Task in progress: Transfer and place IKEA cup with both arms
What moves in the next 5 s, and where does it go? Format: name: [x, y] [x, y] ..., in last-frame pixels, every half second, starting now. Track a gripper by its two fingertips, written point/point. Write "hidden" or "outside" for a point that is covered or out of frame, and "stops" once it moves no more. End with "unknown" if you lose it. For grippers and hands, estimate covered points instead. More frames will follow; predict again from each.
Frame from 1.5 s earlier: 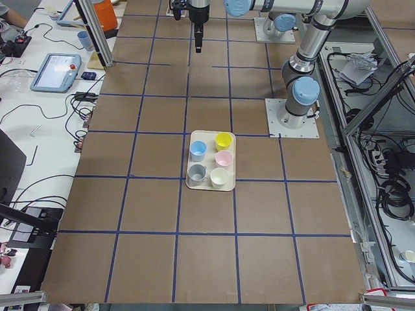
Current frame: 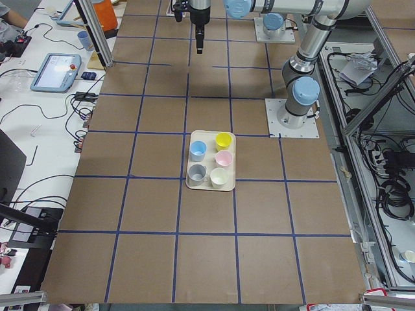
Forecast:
robot's right gripper: outside outside outside outside outside outside stops

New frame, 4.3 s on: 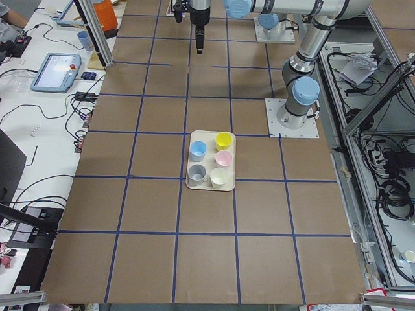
robot's right gripper: [186, 0]/outside outside outside outside outside outside outside outside outside outside outside

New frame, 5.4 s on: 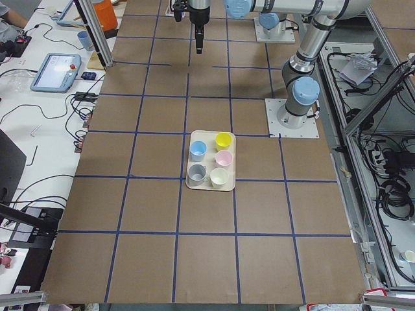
robot's left gripper: [199, 54]/[199, 41] [199, 54]/[199, 40] [198, 52]/[197, 37] [196, 48]/[192, 28] [192, 31]/[188, 7] [192, 12]/outside [195, 1]/outside outside outside stops

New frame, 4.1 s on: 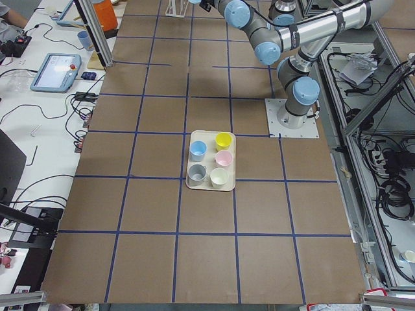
light blue plastic cup: [195, 1] [195, 1] [196, 1] [196, 1] [196, 1] [196, 1] [196, 1] [195, 3] [193, 4] [192, 13] [194, 40]
robot's left gripper: outside outside outside outside outside outside outside outside outside [192, 1]/outside [195, 37]/[195, 36]

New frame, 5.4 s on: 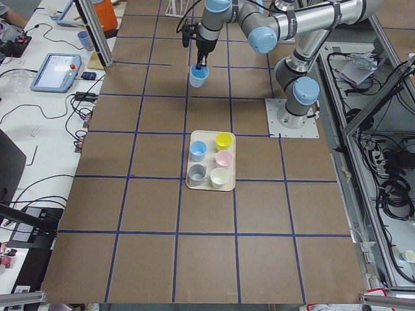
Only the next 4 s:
light blue plastic cup: [198, 76] [199, 96] [200, 116] [201, 127] [203, 129] stops
robot's left gripper: [198, 70]/[198, 70] [198, 96]/[198, 96] [201, 117]/[201, 116] [203, 122]/[203, 121] [205, 125]/[205, 124] [204, 130]/[205, 119] [193, 111]/[195, 96] [184, 67]/[187, 53] [191, 55]/[193, 42]

